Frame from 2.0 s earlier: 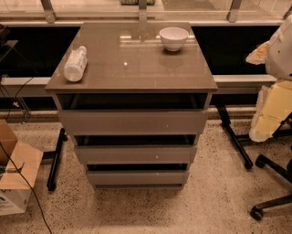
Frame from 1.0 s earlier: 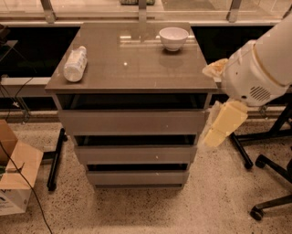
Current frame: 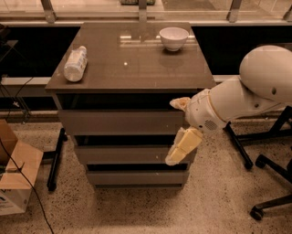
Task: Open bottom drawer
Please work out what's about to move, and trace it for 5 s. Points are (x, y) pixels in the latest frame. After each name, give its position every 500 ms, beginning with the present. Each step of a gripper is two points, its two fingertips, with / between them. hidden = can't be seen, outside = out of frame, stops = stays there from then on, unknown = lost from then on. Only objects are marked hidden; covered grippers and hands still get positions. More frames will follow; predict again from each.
robot gripper with yellow fingers: (171, 103)/(169, 163) (166, 109)/(164, 169) (164, 119)/(163, 176) (163, 131)/(163, 185) (169, 138)/(169, 188) (165, 142)/(163, 191) (160, 152)/(156, 196) (156, 161)/(151, 202) (153, 169)/(146, 205) (152, 171)/(144, 206) (153, 173)/(143, 206)

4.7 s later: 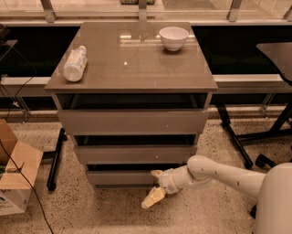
robot gripper with yellow fingers: (151, 172)/(144, 207) (154, 174)/(143, 206) (155, 172)/(142, 202) (155, 170)/(143, 198) (156, 167)/(143, 194) (155, 166)/(142, 190) (154, 166)/(141, 187) (150, 172)/(146, 181) (148, 178)/(144, 188) (146, 183)/(139, 200) (149, 178)/(137, 205)

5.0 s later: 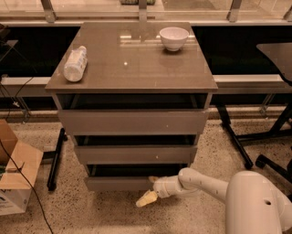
grey bottom drawer: (137, 179) (137, 179) (137, 179) (137, 179) (137, 180) (136, 184) (136, 189) (136, 191) (136, 191) (136, 192) (136, 194)
robot gripper with yellow fingers: (149, 178)/(137, 205) (149, 172)/(136, 200) (150, 169)/(137, 196) (152, 171)/(140, 193) (151, 175)/(142, 191) (149, 183)/(144, 194) (146, 193)/(143, 204) (147, 194)/(143, 209) (150, 193)/(143, 216) (154, 194)/(146, 219) (153, 200)/(146, 219)

